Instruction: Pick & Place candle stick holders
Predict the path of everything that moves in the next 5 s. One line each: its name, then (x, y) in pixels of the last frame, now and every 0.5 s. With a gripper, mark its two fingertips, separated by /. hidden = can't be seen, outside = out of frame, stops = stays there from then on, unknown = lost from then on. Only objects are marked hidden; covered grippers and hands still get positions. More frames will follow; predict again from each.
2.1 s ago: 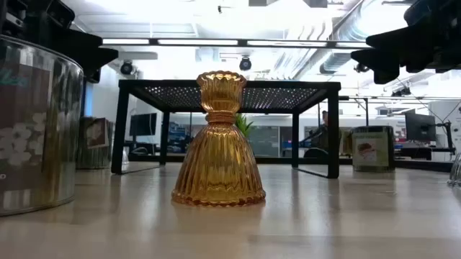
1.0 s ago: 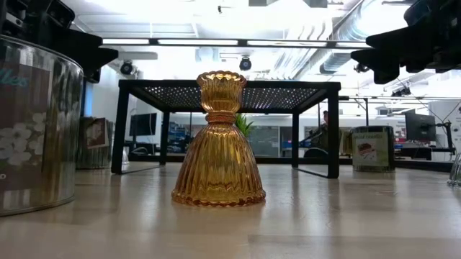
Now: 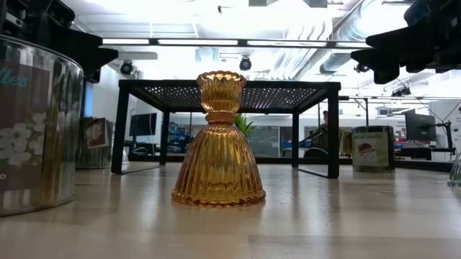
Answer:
robot's right gripper: (364, 43)/(351, 55) (364, 44)/(351, 54) (364, 44)/(350, 55) (347, 47)/(347, 59) (346, 40)/(352, 50) (343, 18)/(352, 25) (339, 34)/(349, 38) (349, 71)/(362, 74) (377, 99)/(391, 99) (387, 118)/(400, 115) (378, 121)/(390, 119)

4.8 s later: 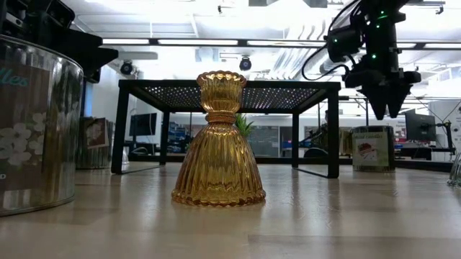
robot's right gripper: (383, 121)/(395, 119) (378, 122)/(389, 119) (374, 122)/(383, 120) (382, 128)/(395, 127) (387, 135)/(400, 134) (388, 135)/(398, 135) (387, 135)/(394, 135) (387, 135)/(392, 135) (386, 135)/(392, 135) (384, 135)/(389, 135) (384, 135)/(387, 135)

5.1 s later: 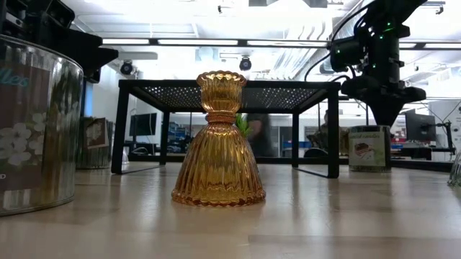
ribbed glass candle jar with green label: (370, 149) (372, 149) (375, 148) (368, 128) (359, 103) (343, 83) (318, 69) (301, 66) (289, 71) (281, 71) (283, 72)
robot's right gripper: (384, 135)/(386, 135) (385, 135)/(385, 135) (388, 134)/(388, 134) (383, 115)/(383, 115) (375, 92)/(375, 92) (358, 69)/(358, 69) (332, 62)/(332, 62) (306, 56)/(306, 56) (300, 65)/(300, 65) (290, 64)/(290, 64) (291, 63)/(291, 64)

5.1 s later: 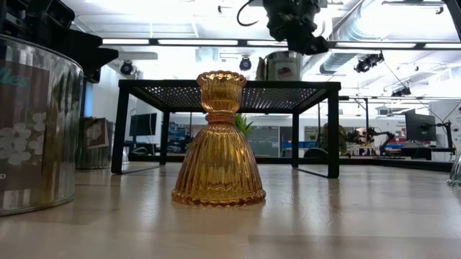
robot's right gripper: (293, 65)/(293, 65) (293, 68)/(293, 68) (293, 68)/(293, 68) (295, 69)/(295, 69) (294, 69)/(294, 69) (296, 74)/(296, 74) (293, 72)/(293, 72) (292, 72)/(292, 72) (290, 70)/(294, 73) (293, 56)/(300, 62) (305, 43)/(311, 49)

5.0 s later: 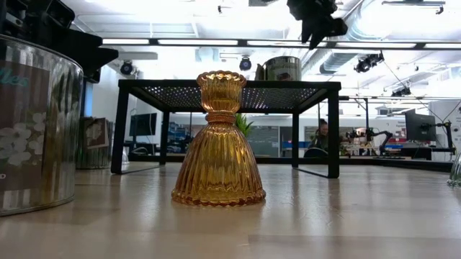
robot's right gripper: (304, 44)/(310, 50) (318, 29)/(324, 35) (323, 19)/(326, 26) (363, 40)/(365, 46) (419, 60)/(417, 68) (452, 85)/(445, 94) outside outside outside outside/(455, 115) outside/(460, 117)

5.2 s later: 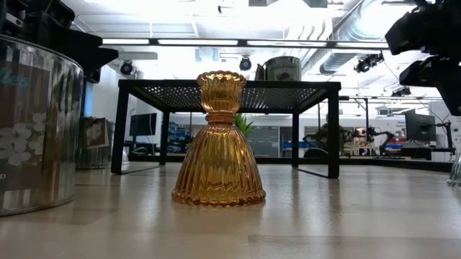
clear glass candlestick holder: (457, 170) (458, 171) (458, 171) hidden hidden hidden hidden hidden (398, 18) (336, 21) (294, 26)
robot's right gripper: outside outside outside outside outside outside outside (444, 13)/(443, 14) outside (342, 3)/(342, 4) (280, 13)/(281, 15)

